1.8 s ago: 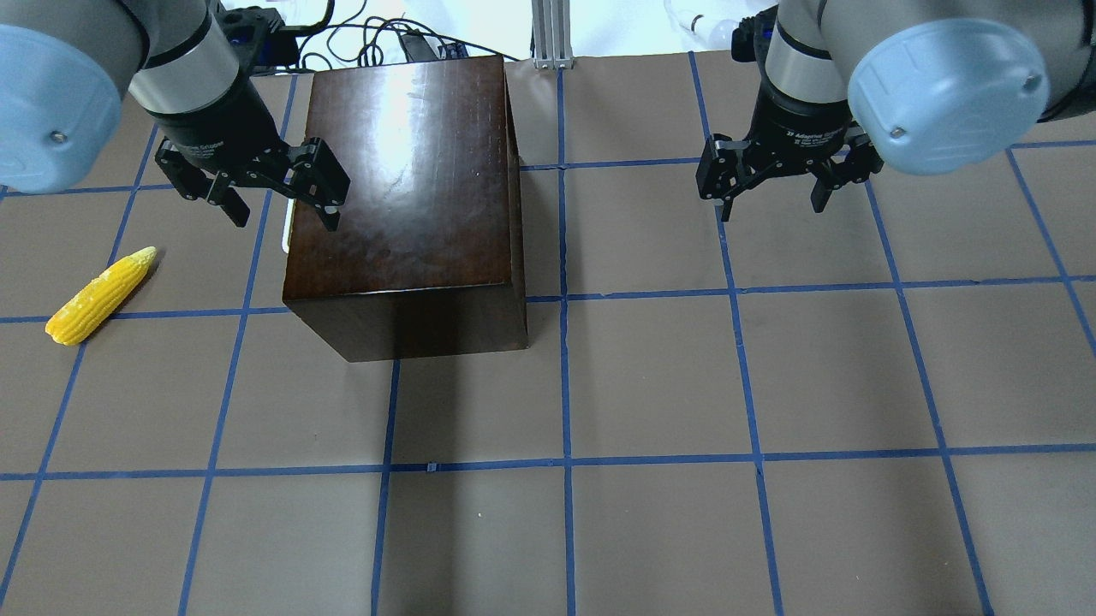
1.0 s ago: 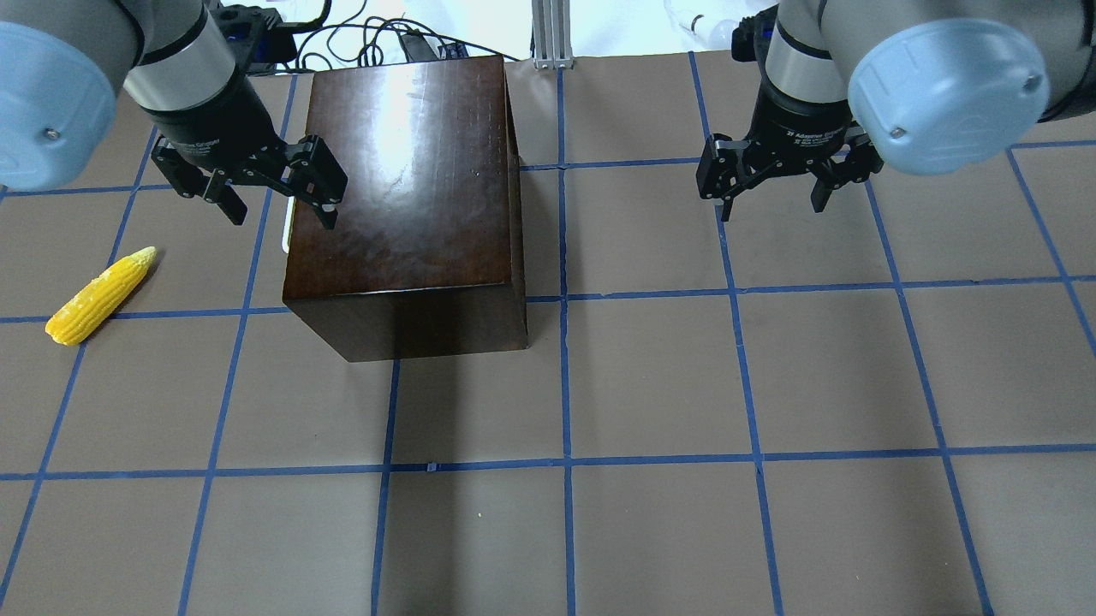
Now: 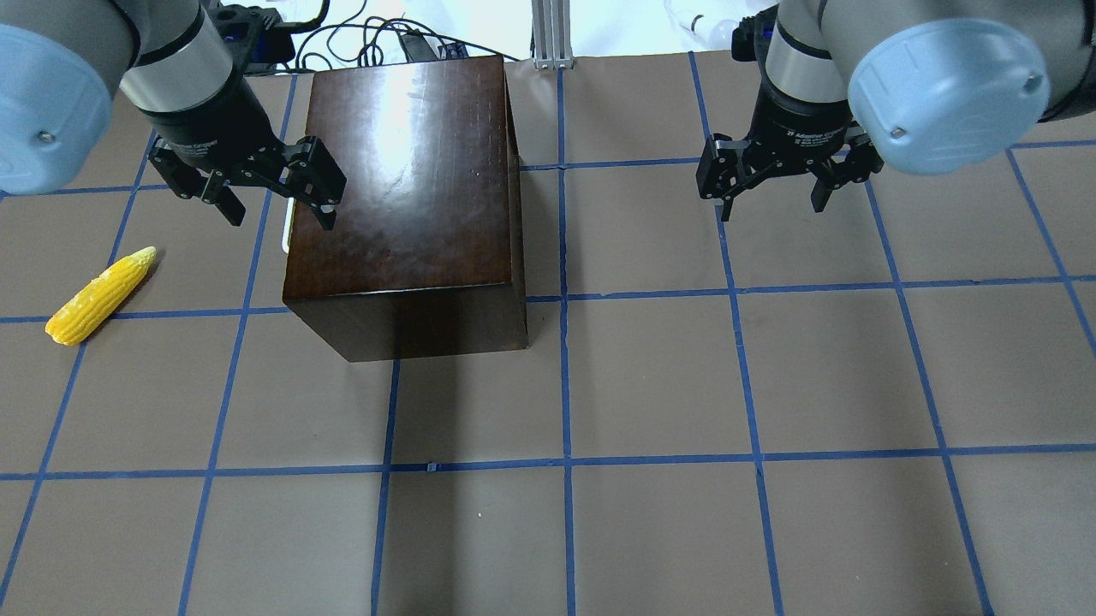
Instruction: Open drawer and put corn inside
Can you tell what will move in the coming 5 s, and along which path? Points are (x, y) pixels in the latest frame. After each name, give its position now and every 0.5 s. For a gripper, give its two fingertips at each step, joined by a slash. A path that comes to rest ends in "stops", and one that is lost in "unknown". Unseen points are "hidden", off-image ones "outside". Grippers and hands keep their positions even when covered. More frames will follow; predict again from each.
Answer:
robot's left gripper: (245, 219)/(329, 223) (236, 213)/(320, 218) (201, 195)/(289, 204) (161, 195)/(246, 194) (139, 191)/(215, 182) (161, 184)/(225, 174) (201, 189)/(257, 177) (230, 194)/(280, 182) (243, 206)/(291, 193) (249, 212)/(296, 199) (254, 216)/(300, 204)

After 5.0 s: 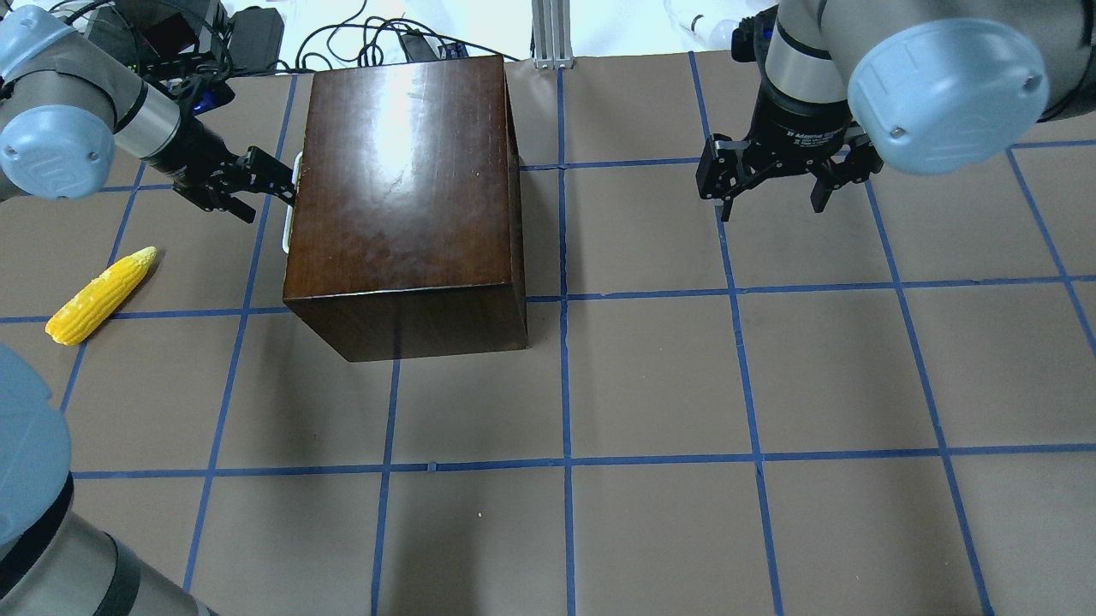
wooden drawer with white handle: (392, 209) (392, 209) (392, 209) (392, 209) (392, 209) (386, 209) (381, 209) (373, 210) (364, 210) (355, 212) (348, 212)
robot's left gripper: (254, 216)/(300, 204) (257, 218)/(303, 206) (263, 218)/(307, 205) (265, 221)/(309, 209) (262, 218)/(306, 206) (257, 216)/(300, 206) (252, 216)/(295, 206) (243, 217)/(285, 207) (235, 220)/(278, 210) (227, 220)/(270, 210) (216, 214)/(259, 206)

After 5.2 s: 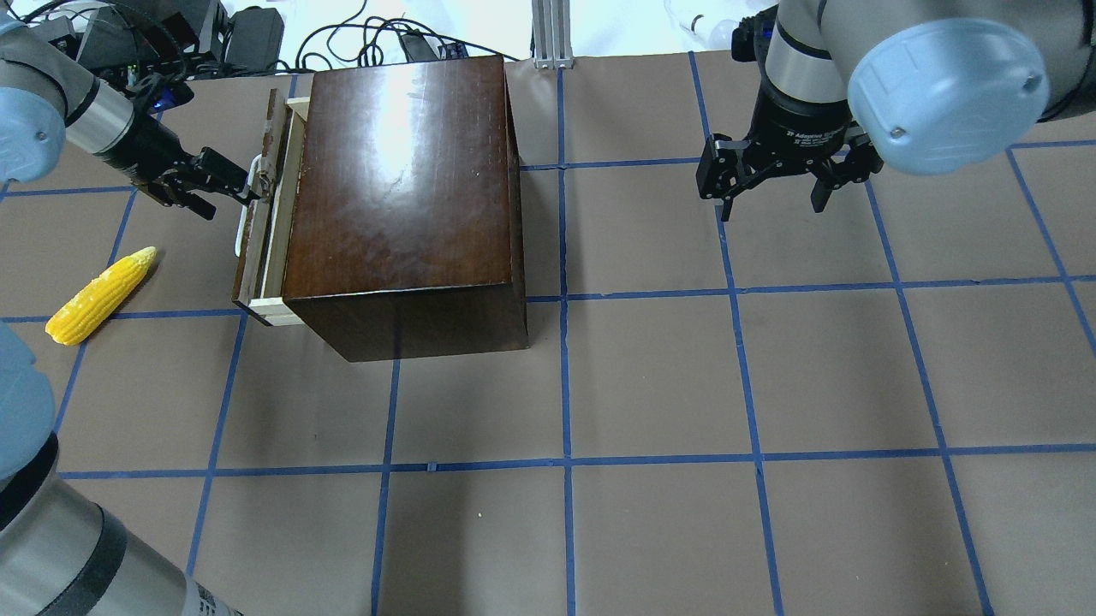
wooden drawer with white handle: (346, 212) (335, 214) (316, 217) (307, 217) (287, 221) stops
robot's left gripper: (214, 214)/(256, 206) (193, 219)/(234, 212) (181, 222)/(222, 218) (170, 219)/(211, 218) (150, 224)/(191, 223) (121, 214)/(164, 213) (62, 216)/(107, 226) (52, 241)/(87, 263) (48, 277)/(77, 308) (66, 292)/(90, 324) (73, 300)/(95, 328)

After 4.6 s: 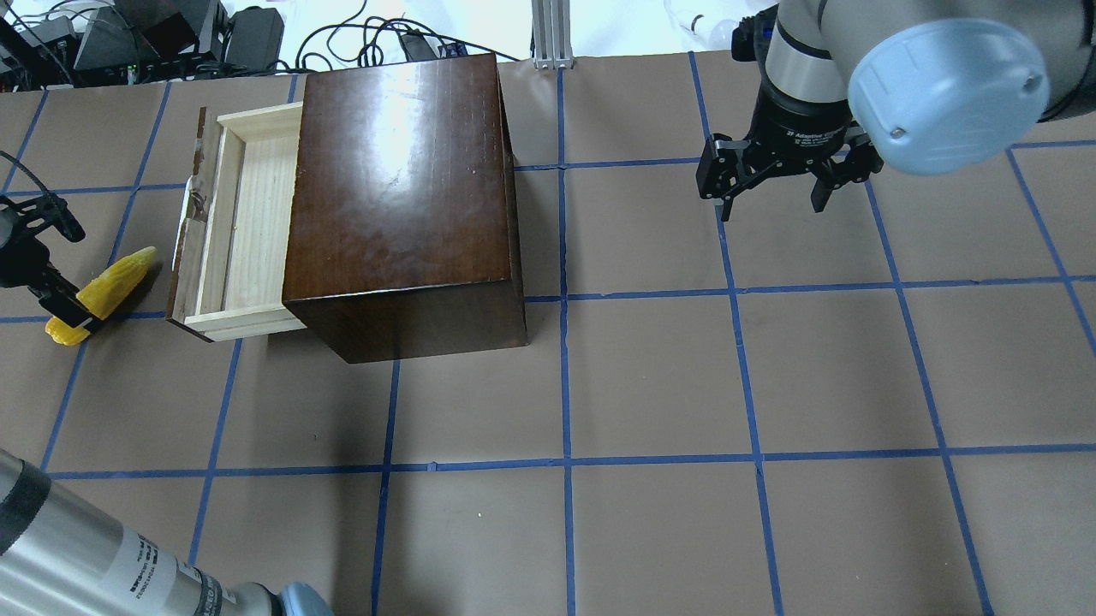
yellow corn cob: (99, 296) (96, 293) (86, 279) (64, 242) (65, 188) (86, 134) (146, 123) (237, 158) (249, 178) (258, 191) (263, 200)
robot's left gripper: (70, 294)/(93, 325) (73, 302)/(93, 328) (65, 295)/(77, 309) (42, 241)/(57, 254) (30, 198)/(45, 206) (85, 160)/(104, 164) (178, 154)/(199, 153) (234, 190)/(254, 186) (248, 213)/(267, 209) (254, 216)/(273, 212) (224, 205)/(279, 195)

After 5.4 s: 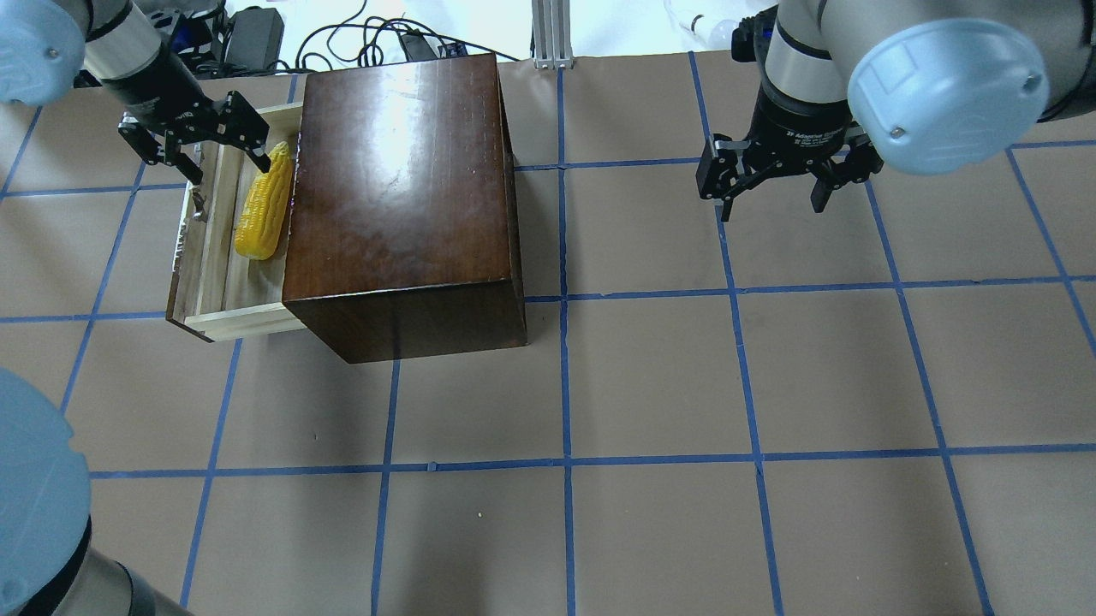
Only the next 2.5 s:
robot's left gripper: (192, 168)/(257, 158) (182, 122)/(254, 116) (244, 112)/(323, 105) (273, 159)/(354, 154) (271, 186)/(354, 181) (278, 196)/(361, 192)

